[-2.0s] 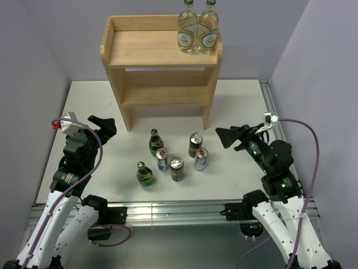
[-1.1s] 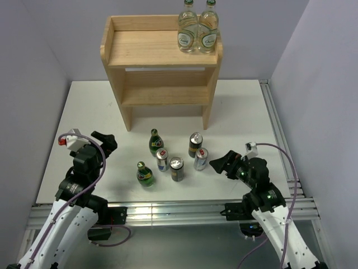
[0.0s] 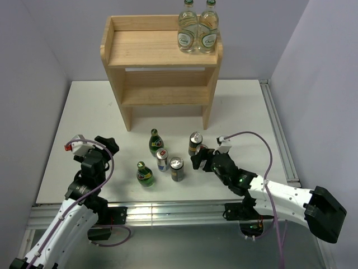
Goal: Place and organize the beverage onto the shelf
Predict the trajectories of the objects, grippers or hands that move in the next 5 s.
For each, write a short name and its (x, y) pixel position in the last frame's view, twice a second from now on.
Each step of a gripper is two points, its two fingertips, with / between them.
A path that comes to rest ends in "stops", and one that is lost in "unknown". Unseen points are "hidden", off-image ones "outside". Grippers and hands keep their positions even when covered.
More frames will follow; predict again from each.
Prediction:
blue and silver Red Bull can: (201, 156) (202, 155) (204, 152) (206, 150) (205, 109) (197, 92) (198, 87) (198, 84) stops
robot's right gripper: (191, 157)/(207, 157) (189, 154)/(207, 155) (194, 152)/(205, 153) (193, 152)/(205, 153) (192, 107)/(205, 109) (187, 90)/(201, 91) (190, 87)/(203, 88) (192, 82)/(205, 85) (188, 82)/(207, 86) (187, 93)/(207, 96) (181, 133)/(202, 132)

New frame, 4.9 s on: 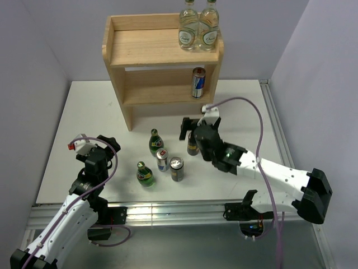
green glass Perrier bottle: (144, 175) (144, 175) (144, 175) (144, 175) (144, 175) (143, 175) (141, 176) (141, 175) (141, 174) (141, 172) (143, 161)
robot's left gripper: (99, 150)/(113, 138) (99, 150)/(113, 139) (103, 144)/(117, 134) (126, 132)/(143, 129) (135, 155)/(155, 153) (132, 172)/(151, 167) (130, 176)/(150, 177) (132, 178)/(152, 175) (134, 178)/(152, 175) (135, 177)/(148, 174) (138, 174)/(152, 171)
robot's right gripper: (182, 125)/(203, 124) (177, 165)/(196, 160) (179, 173)/(198, 169) (181, 174)/(199, 170) (186, 175)/(204, 172) (191, 176)/(209, 174) stops

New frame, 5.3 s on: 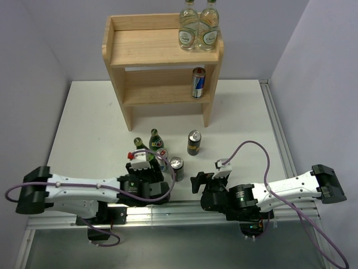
green glass Perrier bottle: (144, 153) (140, 93) (126, 35) (123, 27) (124, 30) stops
robot's left gripper: (143, 166)/(158, 164) (141, 117)/(159, 118) (115, 42)/(134, 39) (121, 50)/(139, 49) (120, 49)/(138, 47) (118, 50)/(141, 47) (114, 64)/(139, 61) (131, 104)/(154, 105) (138, 142)/(158, 142) (149, 157)/(169, 158) (155, 156)/(174, 155)

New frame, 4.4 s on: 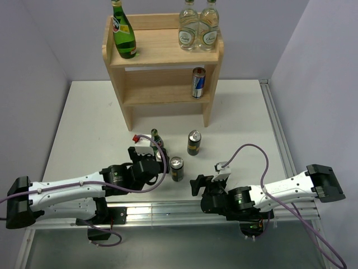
black and yellow can: (177, 169) (179, 167) (181, 165) (181, 166) (183, 164) stops
robot's left gripper: (148, 156)/(168, 157) (155, 156)/(174, 155) (149, 158)/(168, 158) (152, 159)/(172, 160) (154, 155)/(174, 158) (151, 161)/(171, 163) (152, 169)/(171, 172) (152, 159)/(169, 160) (157, 156)/(168, 156) (158, 142)/(170, 144) (158, 92)/(171, 93)

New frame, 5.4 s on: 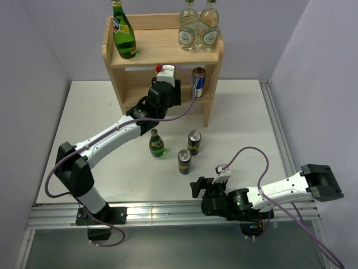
blue and silver Red Bull can: (198, 83) (201, 80) (204, 77) (205, 77) stops
robot's left gripper: (167, 89)/(179, 91) (183, 83)/(195, 84) (184, 80)/(195, 82) (184, 79)/(196, 80) (182, 78)/(198, 80) (180, 82)/(198, 84) (175, 98)/(194, 101) (154, 129)/(172, 130) (148, 151)/(165, 152) (149, 148)/(166, 149) (153, 142)/(166, 142)

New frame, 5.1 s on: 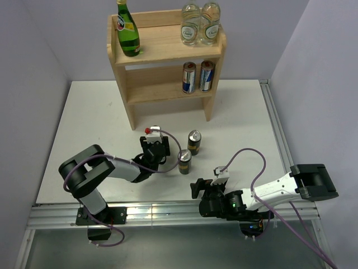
green glass Perrier bottle: (156, 141) hidden hidden hidden hidden hidden (150, 31) (151, 29) stops
robot's left gripper: (153, 142)/(167, 142) (150, 143)/(165, 145) (152, 86)/(171, 86) (153, 55)/(174, 57) (151, 43)/(172, 43) (141, 37)/(161, 36) (142, 35)/(161, 33) (143, 34)/(162, 32) (145, 41)/(165, 39) (145, 48)/(169, 46) (143, 67)/(168, 65)

